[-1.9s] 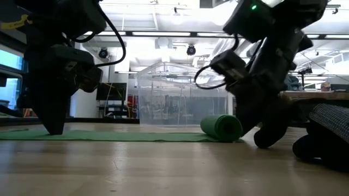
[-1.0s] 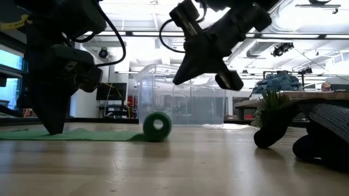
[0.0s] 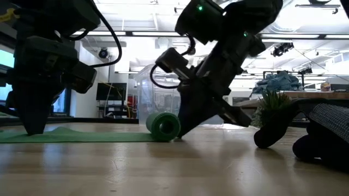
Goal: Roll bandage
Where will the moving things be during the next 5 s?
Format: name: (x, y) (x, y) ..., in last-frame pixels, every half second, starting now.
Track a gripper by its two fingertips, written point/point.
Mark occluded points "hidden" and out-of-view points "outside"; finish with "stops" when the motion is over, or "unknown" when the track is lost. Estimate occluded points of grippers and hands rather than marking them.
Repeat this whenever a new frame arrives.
green bandage roll: (154, 130) (118, 130) (113, 130) (114, 129) (109, 129) (109, 129) (109, 129) (109, 129) (107, 129) (88, 128) (64, 127)
robot's left gripper: (25, 132)/(25, 132) (26, 132)/(26, 132) (27, 132)/(27, 132) (34, 117)/(34, 117) (5, 99)/(5, 99) outside outside outside outside outside outside
robot's right gripper: (177, 138)/(177, 138) (130, 80)/(130, 80) (152, 70)/(152, 70) (180, 80)/(180, 80) (174, 97)/(174, 97) (154, 132)/(154, 132) (147, 136)/(147, 136) (145, 130)/(145, 130) (147, 134)/(147, 134) (120, 124)/(120, 124) (90, 71)/(90, 71)

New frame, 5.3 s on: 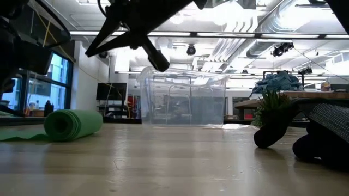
green bandage roll: (67, 127) (67, 127) (67, 127) (67, 127) (67, 127) (68, 127) (69, 126) (94, 127) (145, 128) (189, 128) (223, 127)
robot's left gripper: outside (16, 83)/(16, 83) (31, 72)/(31, 72) (32, 72)/(32, 72) (27, 72)/(27, 72) (28, 73)/(28, 73) (29, 74)/(29, 74) (29, 74)/(29, 74) (30, 73)/(30, 73) (31, 72)/(31, 72) (34, 72)/(34, 72)
robot's right gripper: (89, 54)/(89, 54) (65, 75)/(65, 75) (61, 80)/(61, 80) (88, 72)/(93, 76) (71, 89)/(100, 107) (67, 112)/(98, 129) (81, 124)/(94, 131) (110, 128)/(110, 128) (164, 124)/(165, 124) (194, 102)/(194, 102) (244, 113)/(244, 113)

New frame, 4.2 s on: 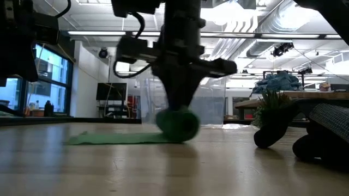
green bandage roll: (169, 128) (203, 127) (236, 127) (258, 127) (262, 128) (265, 129) (264, 129) (258, 128) (255, 128) stops
robot's left gripper: (31, 73)/(31, 73) (33, 72)/(33, 72) (41, 67)/(41, 67) (100, 87)/(100, 85) (112, 91)/(113, 86) (153, 75)/(154, 70) (209, 100)/(209, 100) (178, 132)/(178, 132) stops
robot's right gripper: (182, 118)/(182, 118) (225, 99)/(225, 99) (260, 123)/(260, 123) (262, 121)/(263, 121) (253, 109)/(273, 113) (276, 85)/(293, 86) (316, 60)/(316, 60) (280, 98)/(280, 98) (267, 107)/(267, 107) (263, 114)/(263, 114) (256, 120)/(256, 120)

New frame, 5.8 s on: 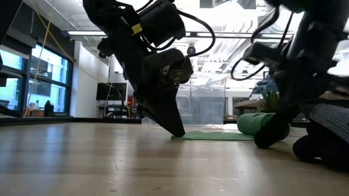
green bandage roll: (255, 128) (226, 127) (226, 127) (214, 127) (202, 127) (210, 127) (201, 127) (187, 127) (185, 127) (183, 127) (182, 127)
robot's left gripper: (177, 133)/(177, 133) (177, 133)/(177, 133) (164, 133)/(164, 133) (166, 133)/(166, 133) (161, 134)/(161, 134) (146, 129)/(146, 129) (138, 131)/(138, 131) (139, 129)/(139, 129) (137, 125)/(137, 125) (131, 108)/(131, 108) (95, 115)/(95, 115)
robot's right gripper: (282, 125)/(282, 125) (233, 98)/(233, 98) (249, 98)/(249, 98) (237, 126)/(237, 126) (206, 98)/(206, 98) (234, 110)/(234, 110) (218, 120)/(218, 120) (192, 103)/(192, 103) (221, 123)/(221, 123) (213, 127)/(213, 127) (201, 133)/(201, 133)

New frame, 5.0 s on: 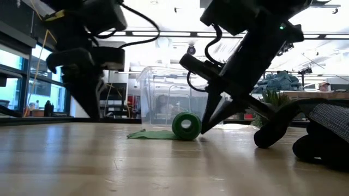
green bandage roll: (182, 127) (139, 125) (97, 122) (103, 123) (100, 123) stops
robot's left gripper: (95, 115)/(95, 115) (88, 105)/(88, 105) (96, 80)/(96, 80) (105, 94)/(105, 94) (119, 100)/(119, 100) (119, 16)/(119, 16) (122, 19)/(122, 11) (122, 27)/(124, 12) (122, 27)/(125, 12) (122, 28)/(126, 13) (128, 19)/(130, 4)
robot's right gripper: (201, 133)/(201, 133) (164, 100)/(164, 100) (163, 83)/(163, 83) (175, 86)/(175, 86) (176, 86)/(176, 86) (235, 43)/(235, 43) (248, 57)/(254, 59) (249, 112)/(264, 113) (248, 125)/(261, 128) (249, 133)/(253, 133) (272, 105)/(272, 105)

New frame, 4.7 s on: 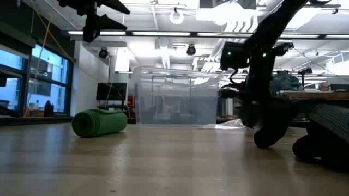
clear plastic bin: (176, 97) (180, 97) (183, 97) (183, 97) (184, 96) (197, 95) (207, 94) stops
clear zip bag: (226, 125) (233, 126) (239, 127) (245, 125) (251, 123) (271, 117) (284, 91) (226, 34) (175, 22) (164, 31) (159, 30)
robot's left gripper: (126, 22)/(129, 7) (125, 22)/(127, 8) (125, 23)/(127, 9) (124, 26)/(126, 13) (120, 32)/(123, 19) (127, 23)/(129, 9) (127, 24)/(129, 11) outside outside outside outside
robot's right gripper: (251, 131)/(251, 131) (281, 80)/(281, 80) (278, 100)/(283, 100) (271, 128)/(290, 130) (261, 138)/(275, 139) (312, 121)/(312, 121) (320, 89)/(320, 89) (235, 11)/(235, 11) (198, 15)/(198, 15) (185, 23)/(185, 23) (179, 15)/(179, 15)

